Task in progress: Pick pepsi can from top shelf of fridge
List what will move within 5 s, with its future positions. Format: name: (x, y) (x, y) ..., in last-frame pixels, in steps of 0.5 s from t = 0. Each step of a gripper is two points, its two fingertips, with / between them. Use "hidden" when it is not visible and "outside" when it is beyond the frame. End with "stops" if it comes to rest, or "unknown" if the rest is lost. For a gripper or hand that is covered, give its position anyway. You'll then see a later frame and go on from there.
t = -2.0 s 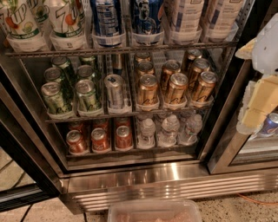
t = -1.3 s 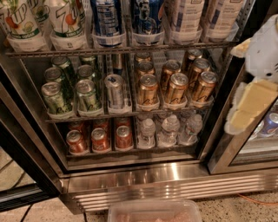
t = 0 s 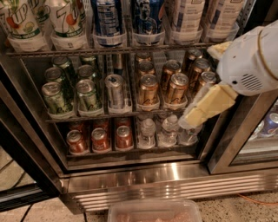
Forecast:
robot gripper with yellow fingers: (182, 124)/(209, 50) (155, 113)/(194, 44) (137, 97)/(190, 39) (124, 80)/(189, 34) (116, 66)/(184, 29) (114, 62)/(183, 28) (100, 55)/(170, 18) (99, 48)/(161, 14) (100, 47)/(156, 13) (107, 44)/(165, 8) (109, 32)/(166, 1)

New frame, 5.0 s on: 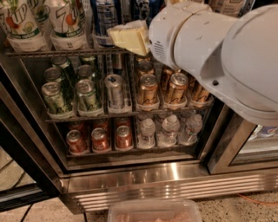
robot gripper with yellow fingers: (109, 32)/(166, 1) (110, 27)/(164, 0) (110, 28)/(162, 0) (113, 27)/(161, 2) (118, 27)/(163, 3) (128, 26)/(177, 1) (136, 24)/(188, 0) (131, 27)/(181, 2) (126, 29)/(175, 4) (123, 29)/(170, 5) (124, 24)/(169, 3)

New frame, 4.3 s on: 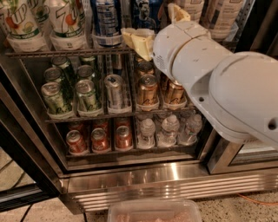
blue Pepsi can: (148, 18) (148, 17) (148, 16) (148, 16) (147, 15) (146, 14) (146, 10) (146, 7) (147, 5) (151, 9) (157, 22)
robot gripper with yellow fingers: (123, 31)/(170, 5) (124, 26)/(169, 3) (124, 21)/(168, 1) (125, 18)/(167, 0) (127, 19)/(164, 2) (128, 18)/(161, 3) (128, 15)/(161, 2) (128, 11)/(161, 0) (129, 8)/(163, 0) (132, 12)/(167, 4) (137, 29)/(172, 14)

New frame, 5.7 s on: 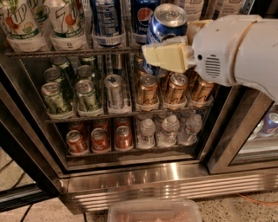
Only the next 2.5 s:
blue Pepsi can: (165, 40) (165, 46) (166, 53) (162, 61) (156, 69) (136, 81)
robot gripper with yellow fingers: (144, 51)/(179, 29) (148, 58)/(177, 33) (151, 66)/(175, 38) (148, 75)/(170, 45) (142, 82)/(163, 51) (126, 97)/(144, 61)

